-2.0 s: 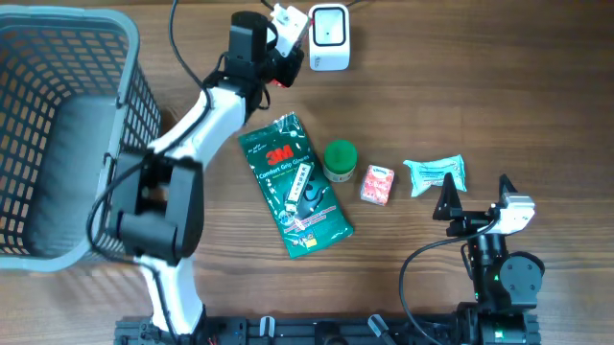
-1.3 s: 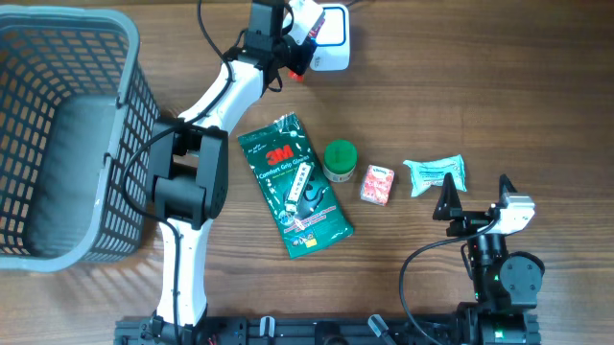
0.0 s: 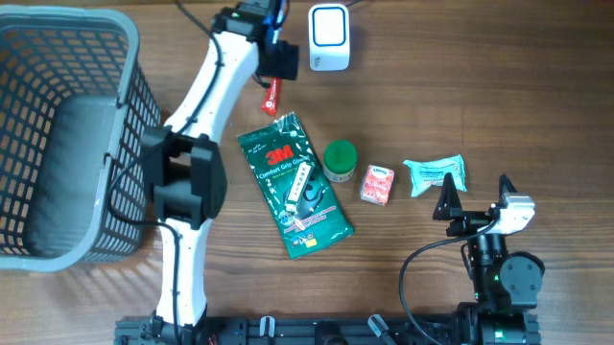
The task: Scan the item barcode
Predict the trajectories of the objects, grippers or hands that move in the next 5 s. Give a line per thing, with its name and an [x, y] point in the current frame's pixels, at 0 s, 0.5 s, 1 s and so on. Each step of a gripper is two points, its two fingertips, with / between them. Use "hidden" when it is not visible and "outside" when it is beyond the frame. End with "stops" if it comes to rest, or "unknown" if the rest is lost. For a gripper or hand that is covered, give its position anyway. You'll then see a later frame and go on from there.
red stick sachet: [275, 84] [277, 88] [276, 91] [342, 61] [422, 97] [447, 134] [447, 134] [474, 138] [558, 141] [608, 141] [607, 143]
robot's left gripper: [248, 66]/[292, 68] [260, 87]/[290, 86] [279, 97]/[279, 97] [308, 40]/[308, 40] [434, 107]/[454, 117] outside [31, 133]/[133, 145] [73, 199]/[144, 188] [13, 171]/[115, 170] [28, 186]/[124, 192] outside/[22, 256]
robot's right gripper: [449, 175]/[500, 176] [451, 174]/[498, 177] [453, 172]/[495, 178] [456, 171]/[492, 179] [458, 170]/[480, 181] [457, 159]/[484, 167] [443, 115]/[479, 140] [444, 126]/[454, 133] [592, 139]/[592, 140] [608, 96]/outside [447, 72]/[472, 102]

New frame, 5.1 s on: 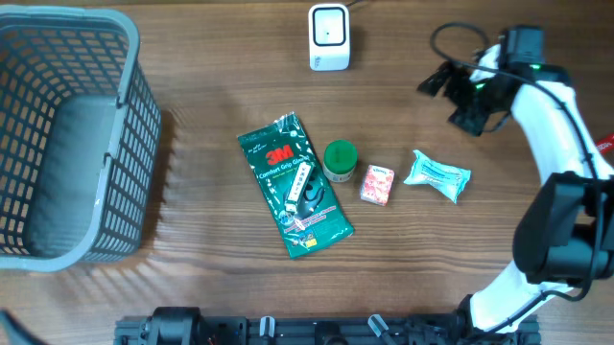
small jar with green lid: [340, 160] [340, 160] [340, 160] [338, 161] [339, 169] [344, 153] [337, 87] [331, 21] hidden hidden hidden
robot's left gripper: outside/[1, 301] outside stops
robot's right gripper: [420, 88]/[449, 116] [322, 152]/[366, 155] [317, 156]/[359, 160] [318, 161]/[351, 165] [312, 168]/[338, 175] [333, 175]/[354, 194] [336, 97]/[361, 102] [319, 23]/[347, 22] outside [402, 16]/[433, 19] [574, 116]/[597, 136]

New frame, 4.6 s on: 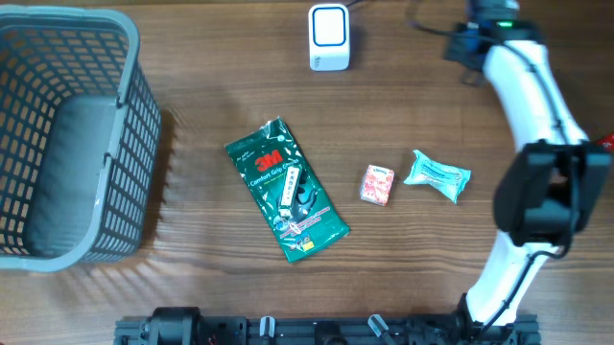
light teal wipes packet: [437, 175] [437, 175] [437, 175] [437, 175] [437, 175] [437, 175] hidden hidden [418, 166] stops
robot's right gripper: [460, 48]/[489, 58] [576, 122]/[600, 144] [524, 30]/[543, 72] [333, 134]/[380, 120] [367, 169]/[420, 155] [400, 168]/[444, 153] [395, 168]/[441, 167] [405, 175]/[432, 178] [395, 146]/[395, 146] [379, 129]/[423, 142] [396, 152]/[422, 162]

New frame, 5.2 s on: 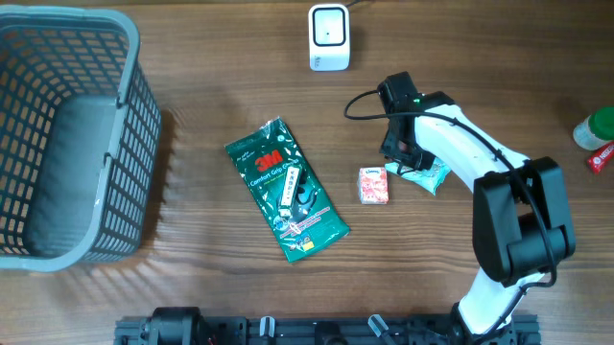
light teal wipes packet: [418, 166] [380, 151] [308, 146] [322, 160] [337, 159] [341, 159] [341, 159] [341, 159] [346, 157] [350, 154] [357, 153]
small pink tissue pack: [373, 185] [373, 185] [373, 185] [373, 185] [373, 185] [373, 185] [373, 185] [374, 185] [381, 184] [387, 185] [395, 187]
robot's right gripper: [401, 156]/[414, 161] [369, 138]/[369, 138] [313, 139]/[313, 139] [320, 156]/[320, 156] [350, 145]/[354, 149] [346, 141]/[368, 157] [373, 102]/[405, 119] [331, 145]/[354, 185] [339, 150]/[357, 187] [340, 142]/[362, 179] [356, 145]/[371, 177]

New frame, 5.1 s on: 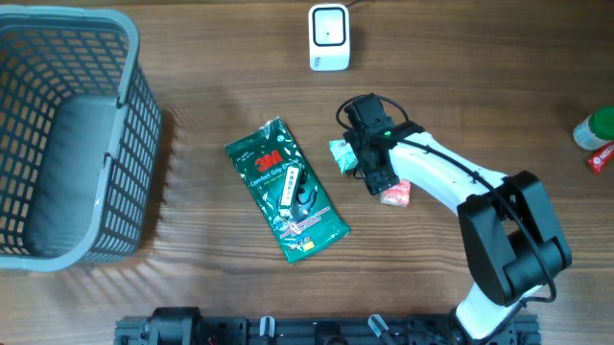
light teal wipes packet: [359, 152] [360, 152] [363, 153] [364, 138] [368, 94] [359, 62] [337, 32] [334, 18] [360, 25] [538, 70] [567, 99]
robot's right gripper: [358, 142]/[375, 179] [365, 139]/[382, 179] [371, 150]/[378, 174] [371, 138]/[372, 140] [375, 87]/[377, 86] [378, 43]/[380, 42] [337, 24]/[339, 23] [316, 24]/[317, 23] [342, 48]/[344, 46] [560, 76]/[572, 80] [510, 39]/[543, 61]

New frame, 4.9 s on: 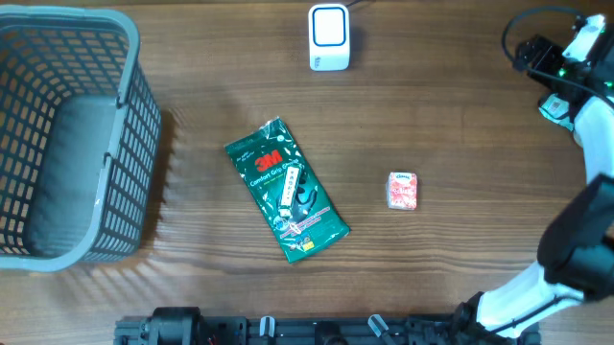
small pink tissue pack: [402, 191] [402, 191] [402, 191] [402, 191] [389, 191] [356, 191] [339, 174] [331, 159] [324, 65] [330, 31] [318, 23]
robot's right gripper: [518, 45]/[555, 65] [439, 83]/[479, 103] [374, 176]/[407, 181] [384, 186]/[404, 189] [395, 194]/[397, 195] [363, 198]/[363, 199] [347, 178]/[347, 179] [321, 148]/[321, 149] [333, 52]/[333, 53] [333, 21]/[333, 22] [351, 34]/[352, 35]

